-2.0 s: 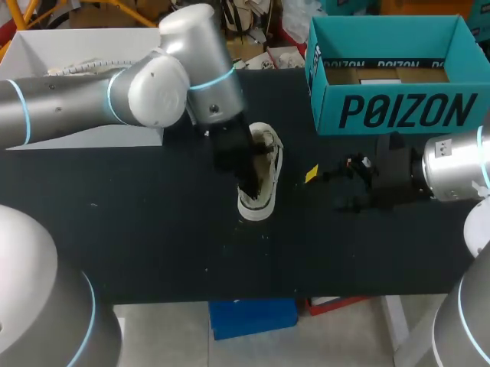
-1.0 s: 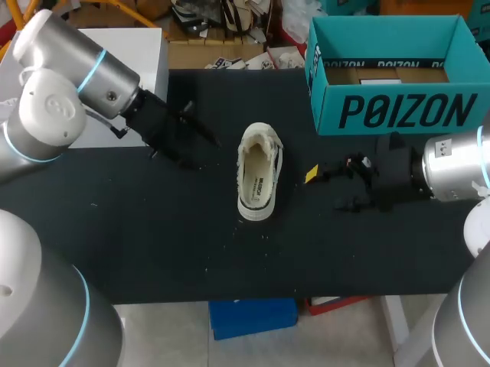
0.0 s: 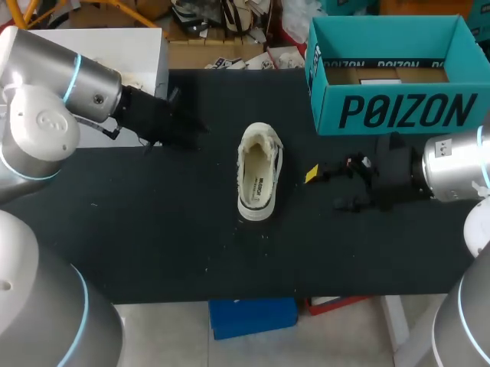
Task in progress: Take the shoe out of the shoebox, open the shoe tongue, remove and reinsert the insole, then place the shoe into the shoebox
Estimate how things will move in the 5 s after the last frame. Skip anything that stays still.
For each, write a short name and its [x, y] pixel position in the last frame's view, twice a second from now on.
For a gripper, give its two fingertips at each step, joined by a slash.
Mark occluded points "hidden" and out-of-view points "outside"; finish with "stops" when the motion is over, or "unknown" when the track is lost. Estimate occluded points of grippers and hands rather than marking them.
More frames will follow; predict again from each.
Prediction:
robot's left gripper: [210, 132]/[204, 145] [227, 118]/[227, 118] [253, 125]/[253, 125] [259, 146]/[259, 146] [251, 141]/[251, 141] [220, 137]/[220, 137] [196, 129]/[183, 144] [200, 121]/[178, 154] [180, 118]/[173, 152] [170, 121]/[170, 157] [170, 122]/[170, 158]
robot's right gripper: [307, 180]/[330, 204] [307, 180]/[330, 204] [307, 180]/[330, 204] [307, 180]/[330, 204] [307, 180]/[330, 204] [307, 180]/[330, 204] [307, 180]/[330, 204] [307, 180]/[330, 204] [307, 180]/[330, 204] [307, 180]/[330, 203] [320, 160]/[351, 180]

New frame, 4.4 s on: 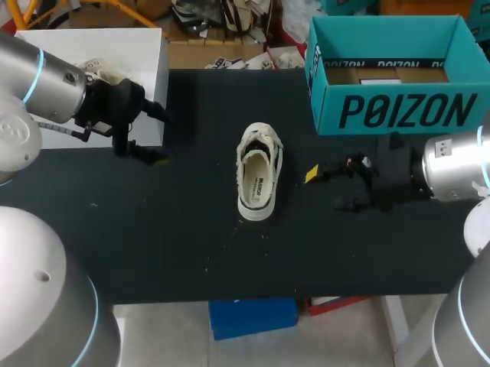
robot's right gripper: [307, 180]/[330, 203] [323, 165]/[351, 186] [301, 151]/[339, 164] [295, 151]/[337, 152] [276, 148]/[317, 144] [266, 152]/[305, 147] [268, 153]/[306, 150] [271, 152]/[307, 149] [269, 160]/[302, 157] [265, 167]/[300, 164] [271, 170]/[292, 168]

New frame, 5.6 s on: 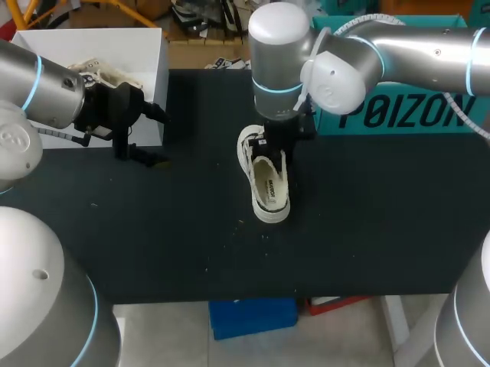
black and white canvas sneaker: [264, 174] [266, 136] [279, 79] [281, 60] [296, 54] [354, 49] [373, 50] [374, 48] [389, 42] [395, 45] [390, 57]
robot's right gripper: [281, 169]/[282, 169] [280, 128]/[281, 128] [296, 68]/[296, 68] [297, 48]/[297, 48] [312, 41]/[313, 40] [367, 39]/[368, 38] [377, 37]/[377, 37] [369, 37]/[369, 36] [392, 28]/[392, 28] [397, 34]/[397, 33] [391, 48]/[391, 48]

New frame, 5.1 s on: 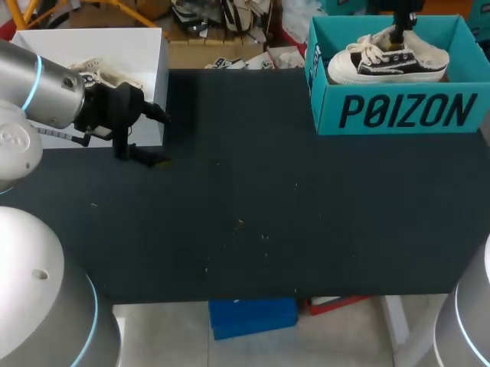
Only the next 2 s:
black and white canvas sneaker: [388, 60] [385, 73] [388, 81] [387, 90] [386, 96]
robot's right gripper: [389, 51]/[389, 51] [383, 68]/[383, 68] [386, 77]/[386, 77] [386, 83]/[386, 82] [390, 86]/[387, 74]

